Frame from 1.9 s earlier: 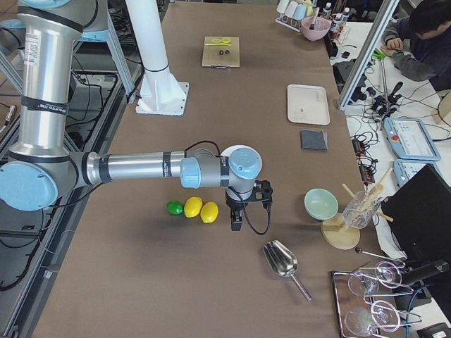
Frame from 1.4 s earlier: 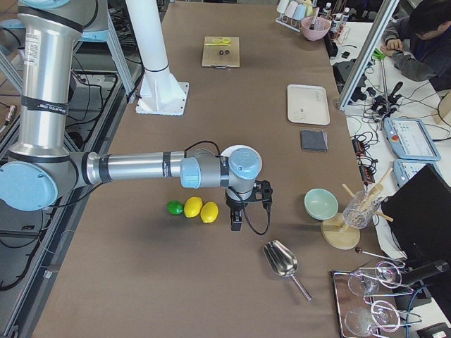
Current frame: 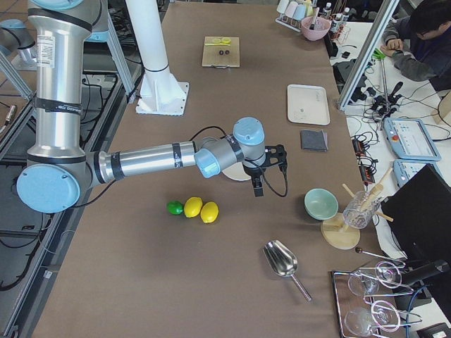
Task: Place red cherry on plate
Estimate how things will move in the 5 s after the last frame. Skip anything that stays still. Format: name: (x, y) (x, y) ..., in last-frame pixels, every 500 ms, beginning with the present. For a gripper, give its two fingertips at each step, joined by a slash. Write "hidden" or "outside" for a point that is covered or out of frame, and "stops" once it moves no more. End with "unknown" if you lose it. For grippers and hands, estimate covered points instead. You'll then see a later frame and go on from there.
white round plate: (240, 163) (240, 163) (240, 163) (239, 162) (238, 161) (236, 161) (235, 140) (235, 115) (235, 91) (234, 91) hidden
robot's left gripper: outside outside outside outside outside outside outside outside outside outside (266, 5)/(264, 8)
robot's right gripper: (256, 172)/(259, 193) (252, 165)/(253, 183) (245, 167)/(245, 184) (240, 171)/(240, 184) (234, 178)/(234, 183) (235, 178)/(235, 180) (240, 158)/(239, 159) (240, 119)/(240, 119) (229, 102)/(229, 103) (231, 97)/(230, 102) (248, 88)/(243, 102)

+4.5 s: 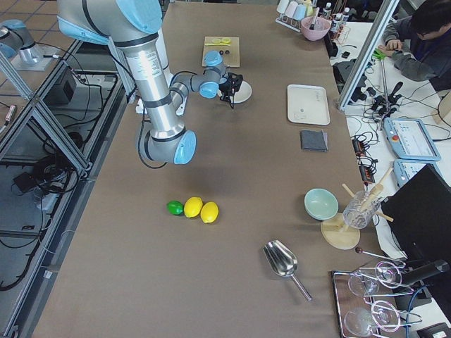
dark red cherry pair: (224, 52) (224, 52) (224, 52) (224, 52) (224, 52) (224, 52) (224, 52) (225, 53) (229, 65) (234, 78) (238, 89)
robot's left gripper: outside (266, 5)/(264, 8) (253, 26)/(251, 29) (238, 42)/(235, 46) (230, 52)/(227, 57) (228, 55)/(226, 58) (228, 56)/(226, 58) (229, 56)/(228, 57) (235, 64)/(234, 65) (243, 81)/(242, 81) (241, 85)/(240, 87)
robot's right gripper: (231, 97)/(230, 102) (248, 88)/(243, 102) (262, 104)/(260, 119) (268, 134)/(270, 151) (261, 160)/(267, 179) (257, 166)/(263, 185) (257, 166)/(263, 186) (256, 168)/(262, 187) (247, 183)/(249, 204) (239, 193)/(239, 215) (238, 194)/(238, 217)

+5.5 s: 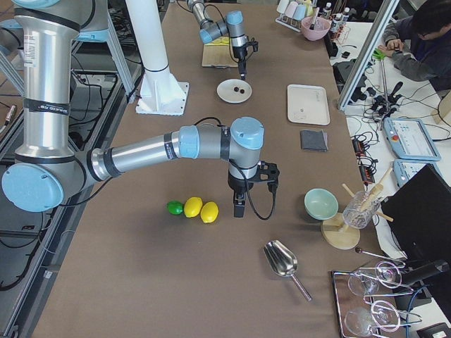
robot's left gripper: (244, 78)/(243, 83) (258, 49)/(256, 56) (267, 15)/(263, 22) outside/(260, 4) outside outside stops
robot's right gripper: (238, 193)/(238, 215) (237, 191)/(236, 214) (236, 196)/(234, 219) (235, 197)/(233, 220) (235, 199)/(233, 222) (235, 199)/(233, 223) (235, 199)/(233, 222) (235, 201)/(232, 224) (234, 203)/(231, 226) (233, 205)/(230, 229) (233, 206)/(229, 230)

